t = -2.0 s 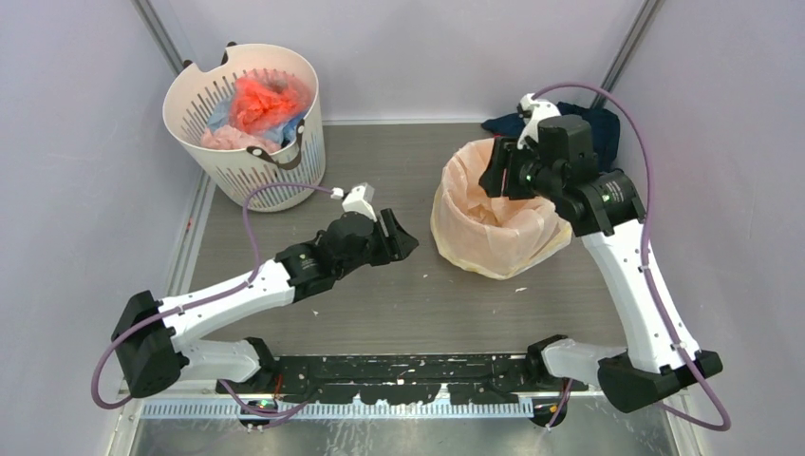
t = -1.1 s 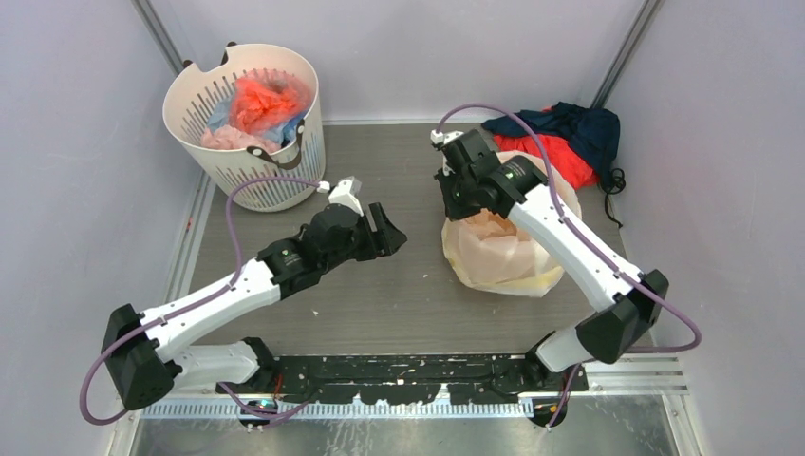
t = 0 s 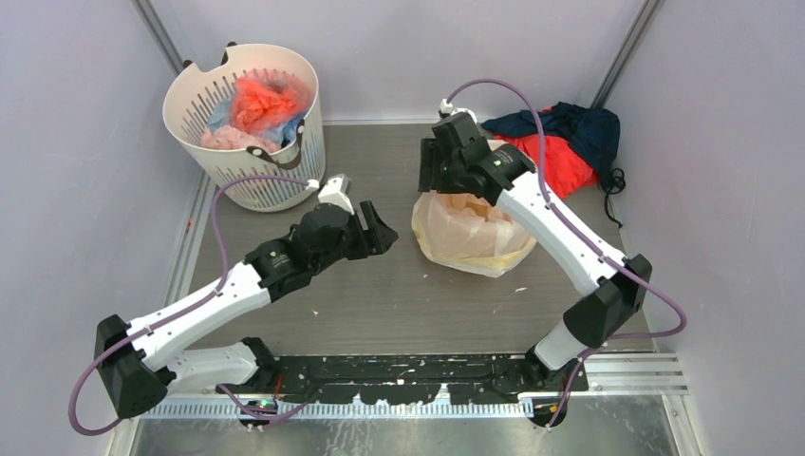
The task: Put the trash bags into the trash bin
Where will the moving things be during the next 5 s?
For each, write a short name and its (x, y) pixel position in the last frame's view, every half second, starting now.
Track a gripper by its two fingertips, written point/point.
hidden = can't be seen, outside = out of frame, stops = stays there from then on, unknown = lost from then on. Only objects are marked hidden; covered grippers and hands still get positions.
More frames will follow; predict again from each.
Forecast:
orange trash bin: (479, 208) (479, 208) (489, 210) (496, 212) (483, 213) (473, 214) stops
robot's left gripper: (372, 237)/(395, 233) (375, 235)/(398, 231) (376, 232)/(399, 229) (379, 228)/(402, 224) (400, 223)/(420, 218) (427, 230)/(428, 230) (420, 259)/(420, 259) (405, 255)/(407, 255) (406, 240)/(409, 239) (419, 245)/(421, 245) (431, 254)/(432, 253)
robot's right gripper: (423, 184)/(448, 184) (456, 216)/(481, 209) (458, 229)/(460, 228) (438, 205)/(438, 205) (428, 195)/(429, 196) (425, 191)/(425, 191) (424, 188)/(424, 189) (424, 189)/(424, 189) (447, 177)/(460, 179) (479, 221)/(479, 221) (477, 243)/(477, 243)

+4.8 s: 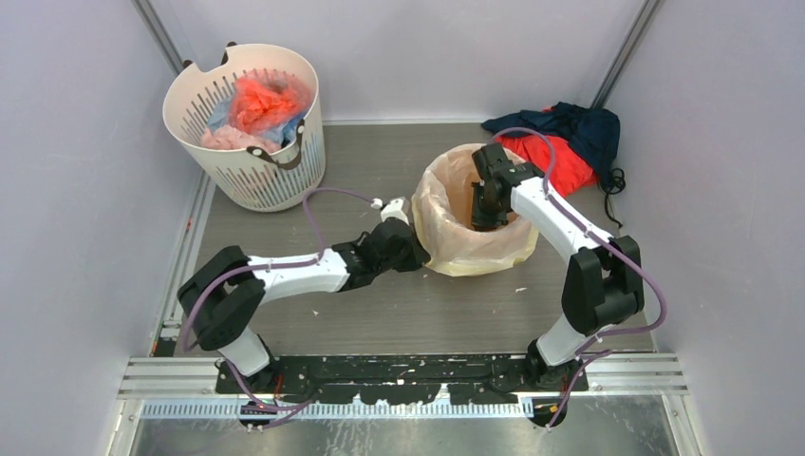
translucent peach trash bag: (474, 210) (477, 210) (477, 210) (467, 206) (443, 196) (418, 186) (418, 190) (419, 194) stops
orange trash bin: (475, 209) (478, 209) (478, 209) (469, 206) (446, 198) (423, 190) stops
robot's left gripper: (428, 256)/(429, 256) (430, 256)/(431, 255) (414, 251)/(419, 250) (388, 241)/(396, 240) (382, 244)/(390, 242) (377, 241)/(385, 239) (376, 241)/(383, 240) (374, 239)/(381, 237) (371, 234)/(378, 233) (392, 174)/(407, 174) (422, 198)/(435, 203)
robot's right gripper: (479, 231)/(479, 231) (474, 254)/(474, 254) (469, 263)/(469, 263) (458, 261)/(461, 261) (409, 243)/(412, 242) (392, 221)/(396, 221) (426, 252)/(433, 250) (407, 208)/(434, 203) (433, 196)/(467, 194) (467, 227)/(498, 227) (463, 241)/(490, 247)

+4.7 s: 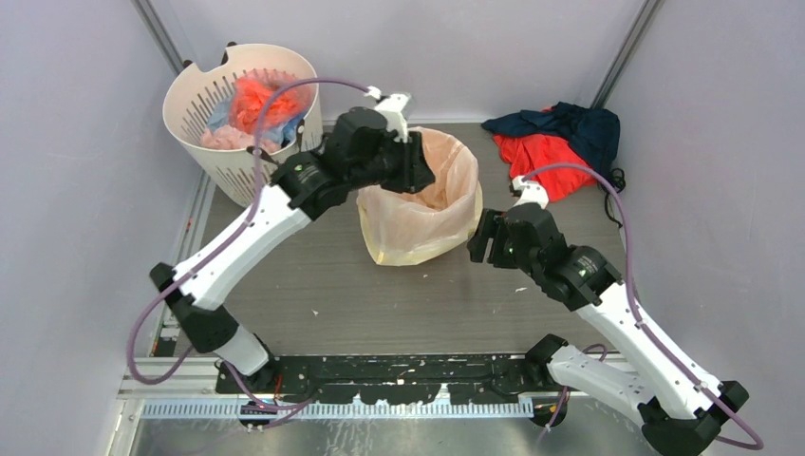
robot's left gripper: (421, 176)/(434, 178) (424, 201)/(437, 206) (431, 211)/(440, 216) (432, 214)/(439, 217) (433, 212)/(439, 215) (434, 211)/(440, 213) (433, 209)/(438, 211) (433, 208)/(438, 210) (409, 196)/(438, 208) (326, 199)/(361, 214) (274, 230)/(315, 235)
robot's right gripper: (470, 245)/(499, 247) (456, 231)/(481, 239) (448, 234)/(470, 243) (445, 252)/(468, 260) (459, 255)/(461, 255) (439, 253)/(439, 253) (433, 240)/(433, 240) (436, 261)/(436, 261) (443, 250)/(471, 251) (466, 257)/(505, 253) (455, 227)/(494, 222)

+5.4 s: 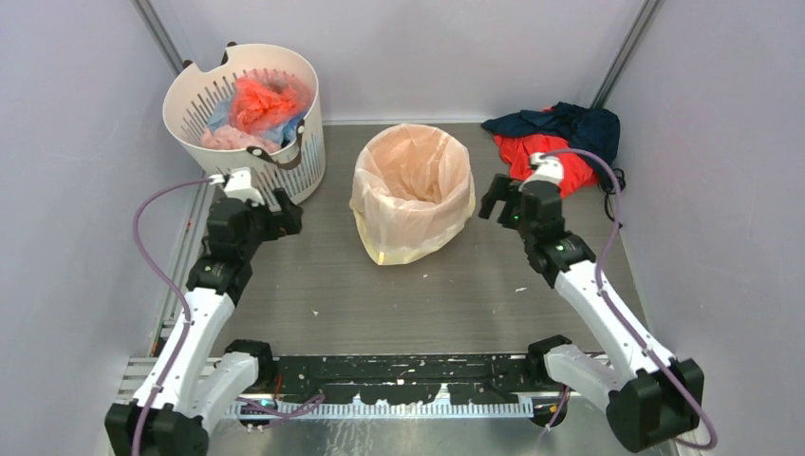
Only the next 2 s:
robot's left gripper: (266, 214)/(302, 209) (261, 229)/(296, 223) (262, 233)/(296, 228) (265, 230)/(298, 227) (267, 220)/(300, 220)
robot's right gripper: (484, 200)/(520, 207) (542, 225)/(577, 243) (529, 237)/(563, 252) (524, 219)/(558, 232) (525, 213)/(558, 225)

